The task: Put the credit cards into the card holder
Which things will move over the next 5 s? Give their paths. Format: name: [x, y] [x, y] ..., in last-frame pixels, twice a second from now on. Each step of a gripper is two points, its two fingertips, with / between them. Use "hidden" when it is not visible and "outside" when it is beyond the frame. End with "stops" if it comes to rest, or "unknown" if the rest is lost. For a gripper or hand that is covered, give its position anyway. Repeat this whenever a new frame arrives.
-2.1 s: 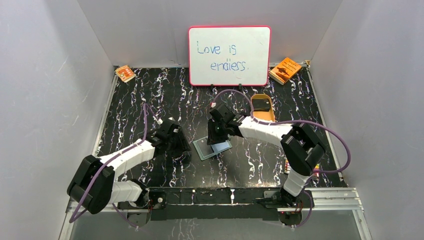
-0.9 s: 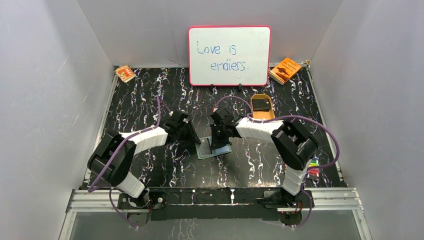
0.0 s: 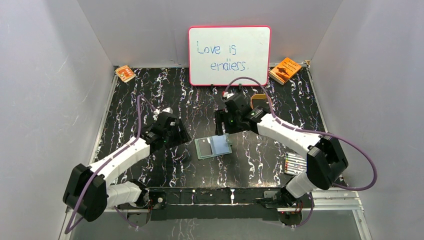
green card holder: [213, 147] [213, 147] [212, 147] [207, 147] [198, 149] [193, 148] [187, 147] [199, 149] [207, 151] [211, 152] [212, 152]
dark credit card: [205, 147] [204, 147] [204, 147] [200, 148] [196, 149] [189, 148] [182, 148] [194, 149] [206, 150] [209, 152] hidden
robot's left gripper: [178, 143]/[190, 138] [171, 152]/[187, 144] [172, 155]/[187, 147] [174, 157]/[188, 150] [176, 157]/[185, 152] [177, 158]/[181, 156] [174, 155]/[178, 153] [175, 156]/[179, 153] [196, 149]/[197, 149] stops
robot's right gripper: [216, 133]/[230, 131] [225, 142]/[238, 139] [231, 139]/[231, 139] [220, 136]/[220, 136] [206, 138]/[206, 138] [199, 140]/[199, 140] [202, 136]/[202, 136] [218, 139]/[218, 139] [215, 141]/[215, 141] [208, 143]/[208, 143] [195, 142]/[203, 142]

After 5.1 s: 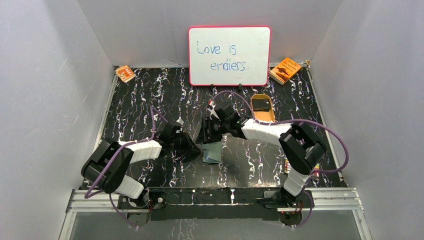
robot's left gripper: [198, 151]/[199, 150] [197, 151]/[198, 150] [196, 151]/[197, 151] [193, 152]/[194, 152] [186, 152]/[196, 146] [194, 148]/[205, 143] [197, 148]/[205, 145] [199, 147]/[200, 147] [189, 147]/[198, 144] [196, 154]/[207, 153] [200, 152]/[205, 151]
robot's right gripper: [196, 142]/[203, 142] [196, 137]/[209, 135] [218, 147]/[218, 147] [210, 150]/[210, 150] [209, 151]/[211, 151] [209, 151]/[210, 151] [208, 151]/[210, 151] [208, 149]/[212, 149] [210, 153]/[212, 152] [210, 152]/[212, 152] [210, 150]/[215, 150]

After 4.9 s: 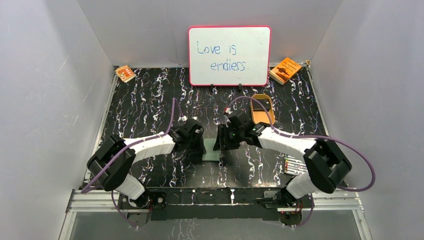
green card holder: [211, 150] [212, 149] [212, 149] [212, 149] [212, 149] [213, 144] [219, 102] [229, 87] [228, 83] stops
robot's left gripper: [201, 152]/[205, 151] [203, 151]/[206, 150] [204, 151]/[206, 151] [204, 152]/[206, 151] [204, 152]/[206, 151] [191, 151]/[203, 148] [161, 105]/[179, 97] [178, 93]/[194, 86] [200, 90]/[211, 82] [210, 87]/[222, 78] [218, 86]/[224, 79]
robot's right gripper: [214, 149]/[222, 149] [219, 155]/[227, 158] [217, 151]/[222, 155] [215, 153]/[218, 156] [212, 153]/[215, 155] [214, 151]/[214, 151] [228, 103]/[228, 103] [241, 89]/[241, 89] [237, 83]/[237, 83] stops

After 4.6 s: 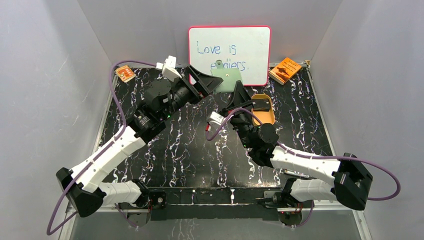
green card holder: [226, 80] [225, 81] [224, 81] [207, 86] [184, 99] [208, 127] [215, 137] stops
robot's left gripper: [210, 87]/[222, 78] [218, 86]/[224, 78] [221, 82]/[222, 80] [202, 82]/[203, 81] [179, 101]/[181, 101] [209, 126]/[211, 126] [212, 136]/[213, 137] stops
robot's right gripper: [236, 81]/[236, 81] [236, 82]/[236, 82] [235, 82]/[235, 82] [217, 94]/[229, 76] [226, 73]/[243, 65] [236, 99]/[249, 89] [233, 119]/[241, 108] [228, 125]/[230, 119] [227, 125]/[229, 120] [226, 125]/[228, 120] [226, 122]/[227, 118]

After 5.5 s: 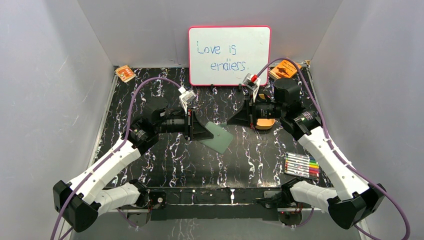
green card holder: [217, 137] [217, 133] [214, 131] [215, 129] stops
robot's left gripper: [213, 134]/[213, 135] [212, 130]/[214, 131] [211, 128]/[212, 128] [211, 127]/[213, 127] stops
robot's right gripper: [227, 121]/[227, 121] [222, 124]/[222, 124] [217, 124]/[217, 124] stops

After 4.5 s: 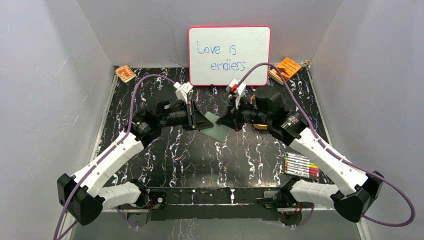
green card holder: [215, 127] [215, 127] [215, 126] [215, 126] [214, 125] [214, 125] [213, 124] [213, 124] [213, 123] [212, 121] [212, 119]
robot's left gripper: [212, 125]/[214, 125] [212, 125]/[214, 125] [212, 124]/[214, 124] [212, 124]/[213, 123] [211, 123]/[213, 122] [211, 123]/[213, 122] [211, 121]/[212, 120] [211, 121]/[213, 120] [210, 121]/[211, 120] [209, 113]/[210, 113] [209, 118]/[210, 117]
robot's right gripper: [217, 121]/[217, 121] [217, 122]/[217, 122] [217, 121]/[217, 121] [216, 121]/[216, 121] [215, 121]/[215, 121] [215, 121]/[215, 121] [214, 120]/[214, 120] [212, 121]/[212, 121] [213, 126]/[213, 126] [223, 139]/[227, 133] [220, 119]/[227, 109]

